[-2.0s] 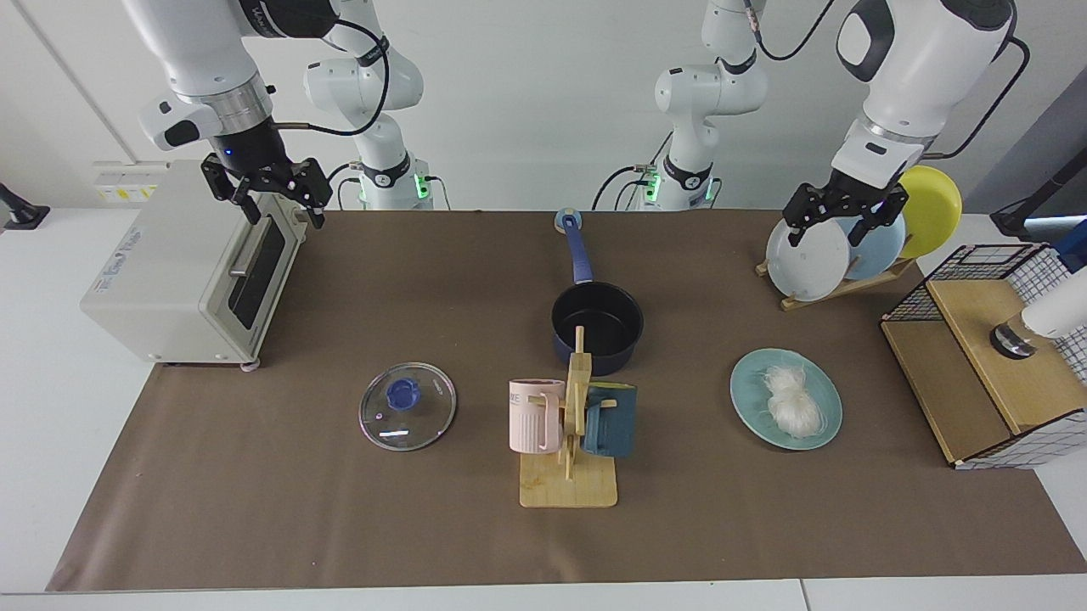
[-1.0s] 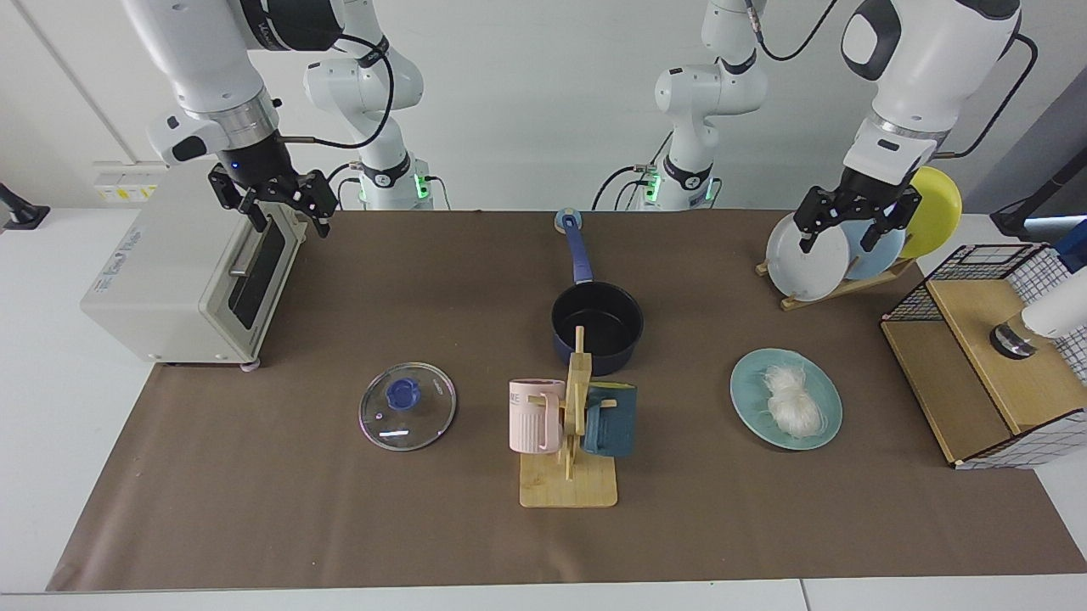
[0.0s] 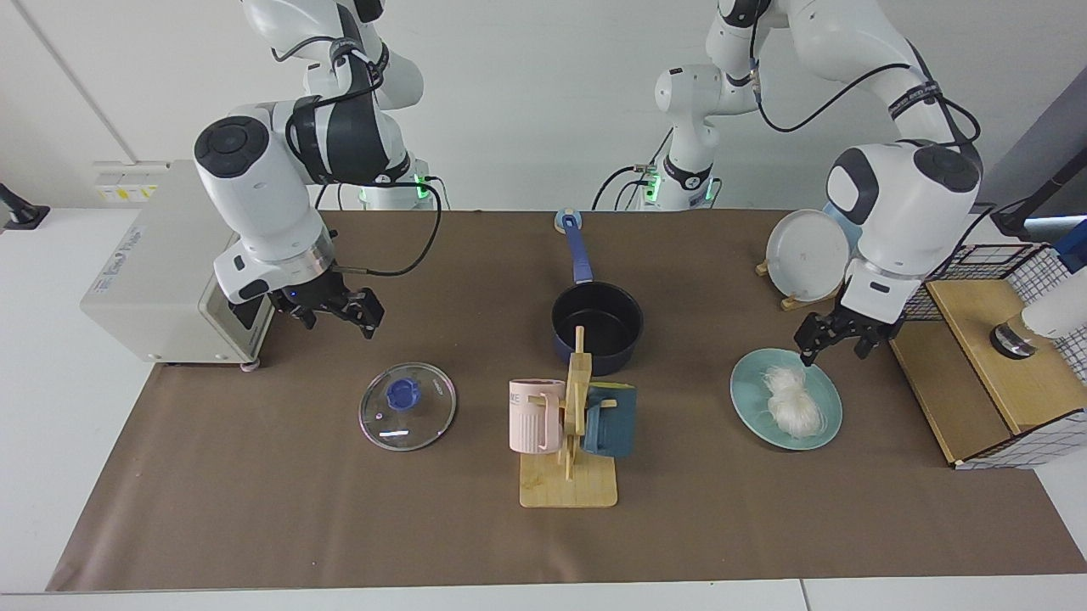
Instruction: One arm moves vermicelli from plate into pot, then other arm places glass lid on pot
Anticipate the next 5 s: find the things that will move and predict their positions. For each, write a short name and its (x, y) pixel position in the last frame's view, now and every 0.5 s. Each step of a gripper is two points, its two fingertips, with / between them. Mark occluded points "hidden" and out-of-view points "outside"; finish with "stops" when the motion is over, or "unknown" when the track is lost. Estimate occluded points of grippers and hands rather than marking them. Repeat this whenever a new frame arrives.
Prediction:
glass lid with blue knob: (408, 406) (408, 406) (408, 406) (408, 406) (408, 406) (408, 406) (409, 406) (404, 400) (391, 375) (391, 328) (428, 292)
white vermicelli bundle: (791, 401) (792, 401) (793, 404) (797, 409) (814, 387) (741, 310) (641, 299) (609, 319) (600, 331) stops
left gripper: (309, 328)/(369, 338) (337, 368)/(395, 378) (355, 397)/(411, 407) (367, 408)/(421, 418) (376, 412)/(430, 421) (381, 411)/(429, 416) (388, 406)/(421, 410) (385, 400)/(413, 404) (373, 374)/(401, 378) (372, 326)/(401, 331) (412, 289)/(439, 293)
right gripper: (807, 365)/(861, 356) (776, 409)/(825, 402) (766, 412)/(814, 401) (775, 414)/(802, 402) (791, 387)/(813, 375) (718, 306)/(742, 298) (622, 292)/(647, 287) (594, 312)/(620, 307) (587, 327)/(612, 322) (582, 326)/(634, 327) (651, 293)/(708, 297)

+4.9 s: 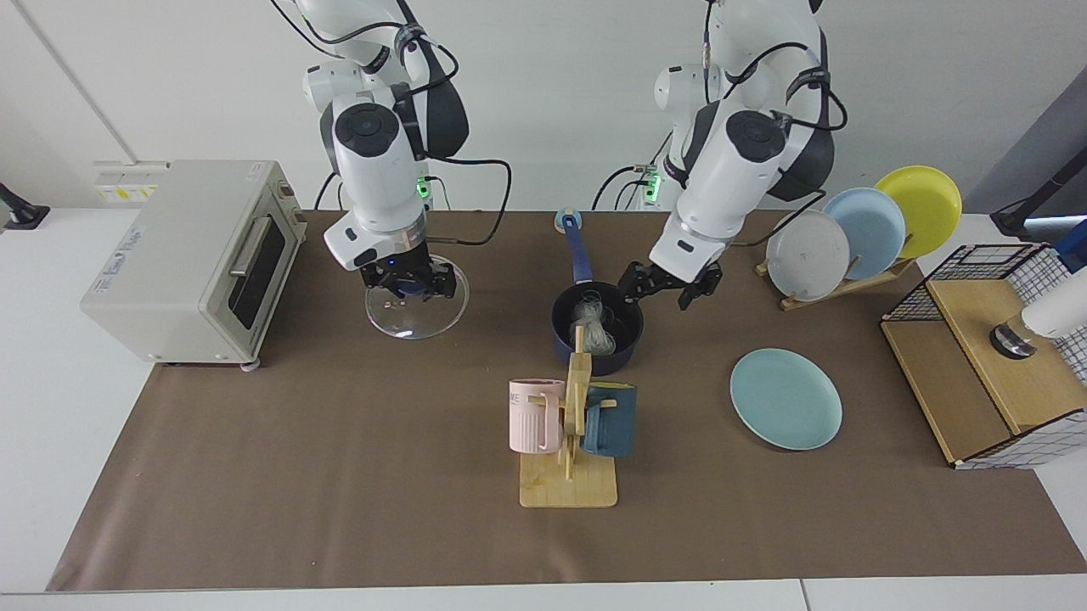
glass lid with blue knob: (416, 297) (477, 271) (530, 262) (591, 279) (606, 307) (606, 314) stops
left gripper: (399, 295)/(426, 299) (462, 266)/(489, 271) (515, 258)/(541, 262) (578, 272)/(603, 276) (593, 300)/(618, 304) (593, 309)/(618, 312) stops
right gripper: (628, 304)/(684, 307) (741, 253)/(800, 256) (781, 248)/(840, 253) (785, 248)/(844, 251) (785, 243)/(844, 244) stops

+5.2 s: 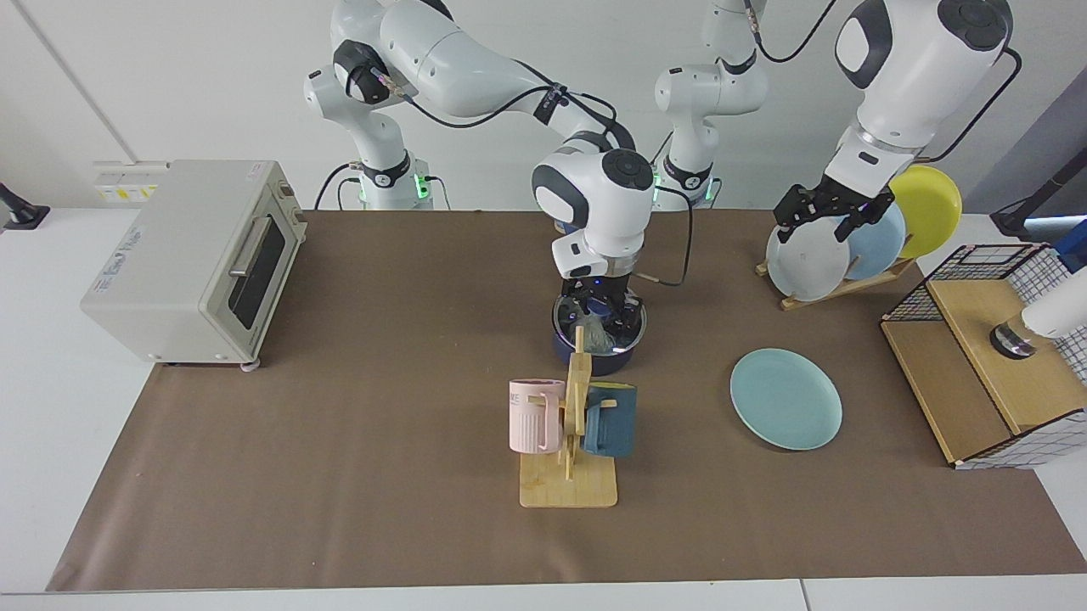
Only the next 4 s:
left gripper: (588, 314)/(613, 317) (579, 315)/(618, 320) (565, 308)/(619, 316) (528, 273)/(584, 283) (405, 268)/(465, 277) (265, 260)/(331, 264) (211, 235)/(283, 233) (212, 220)/(283, 223) (203, 218)/(276, 221)

